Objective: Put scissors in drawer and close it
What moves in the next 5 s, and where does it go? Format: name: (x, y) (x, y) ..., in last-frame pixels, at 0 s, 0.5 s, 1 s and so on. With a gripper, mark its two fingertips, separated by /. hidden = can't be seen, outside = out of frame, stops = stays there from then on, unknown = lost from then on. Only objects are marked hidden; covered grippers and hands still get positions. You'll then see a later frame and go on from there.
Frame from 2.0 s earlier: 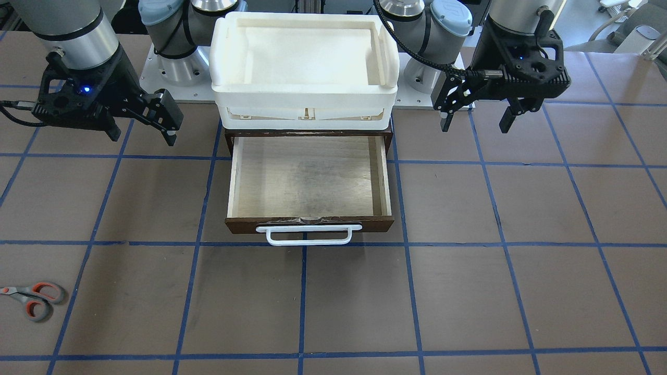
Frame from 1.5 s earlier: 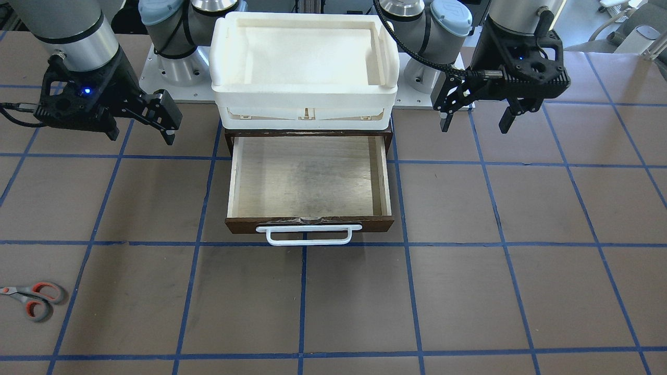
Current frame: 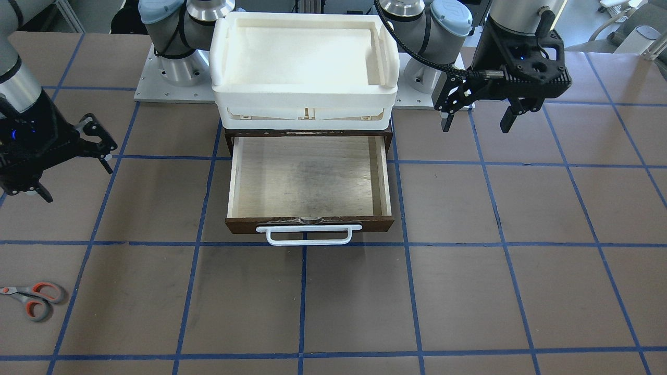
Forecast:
orange and grey scissors: (19, 295) (19, 295) (19, 295) (19, 295) (19, 295) (19, 295) (19, 295) (19, 295) (17, 295) (11, 294) (42, 273)
robot's right gripper: (113, 172)/(62, 199) (63, 182)/(24, 220) (49, 219)/(14, 258) (43, 248)/(14, 287) (39, 253)/(15, 290) (42, 263)/(19, 300) (46, 266)/(24, 303) (51, 266)/(30, 301) (46, 274)/(37, 289) (37, 275)/(30, 288) (26, 265)/(18, 278)

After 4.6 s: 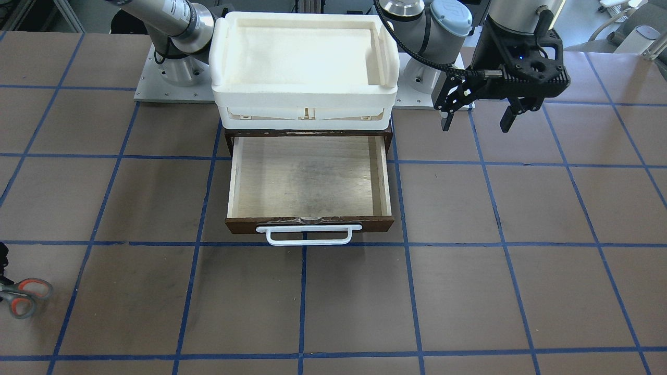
orange and grey scissors: (9, 294) (55, 264) (100, 235) (184, 216) (277, 200) (297, 199) (309, 200) (316, 200) stops
robot's right gripper: (31, 274)/(24, 287) (34, 257)/(26, 271) (110, 221)/(105, 236) (203, 197)/(200, 212) (276, 184)/(275, 197) (313, 177)/(314, 189) (315, 173)/(316, 188) (305, 163)/(301, 200) (273, 173)/(232, 199) (219, 179)/(165, 187) (198, 180)/(144, 182)

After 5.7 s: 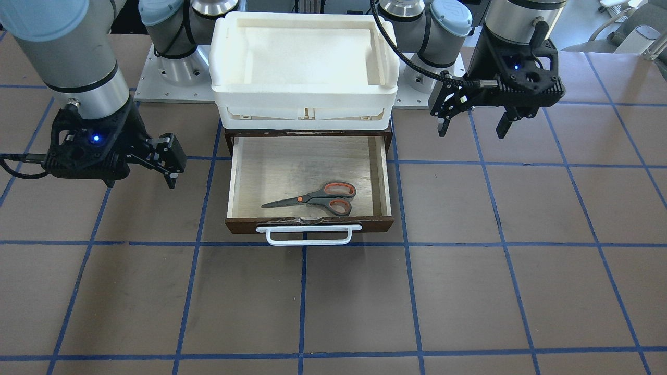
robot's left gripper: (498, 132)/(443, 133) (485, 146)/(432, 145) (463, 185)/(417, 184) (446, 226)/(405, 227) (452, 269)/(407, 271) (395, 266)/(352, 273) (352, 257)/(312, 269) (340, 255)/(301, 265) (340, 248)/(302, 255) (339, 248)/(301, 254) (337, 235)/(299, 240)
robot's right gripper: (178, 184)/(125, 183) (174, 173)/(120, 172) (181, 166)/(129, 166) stops

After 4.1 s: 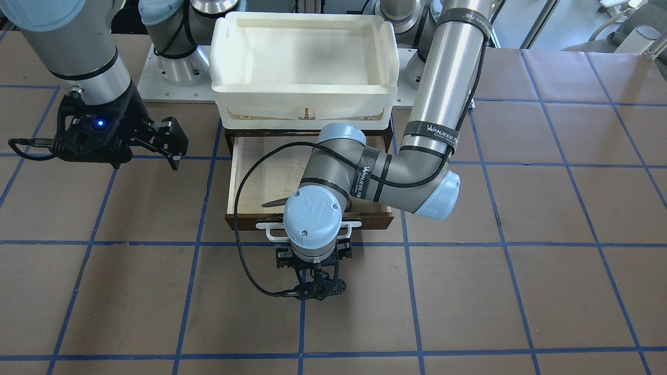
orange and grey scissors: (316, 198) (315, 193) (315, 187) (315, 175) (316, 162) hidden hidden hidden hidden hidden hidden
wooden drawer with white handle: (308, 182) (308, 178) (309, 173) (310, 163) (311, 153) (310, 144) (307, 136) stops
robot's left gripper: (340, 249)/(301, 256) (339, 246)/(300, 251) (337, 233)/(299, 238) (338, 220)/(299, 225) (340, 196)/(300, 201) (349, 172)/(312, 177) (348, 161)/(311, 166) (346, 161)/(310, 165) (355, 195)/(316, 200) (376, 211)/(331, 214) (406, 197)/(356, 201)

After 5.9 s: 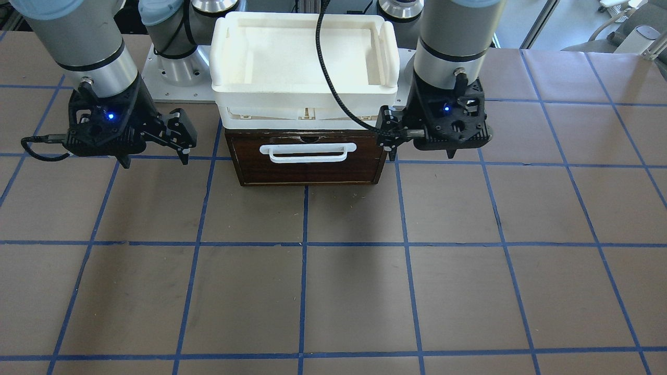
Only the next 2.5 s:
robot's left gripper: (446, 151)/(393, 155) (472, 124)/(417, 126) (483, 122)/(428, 124) (488, 129)/(431, 131) (490, 137)/(433, 139) (487, 134)/(432, 136)

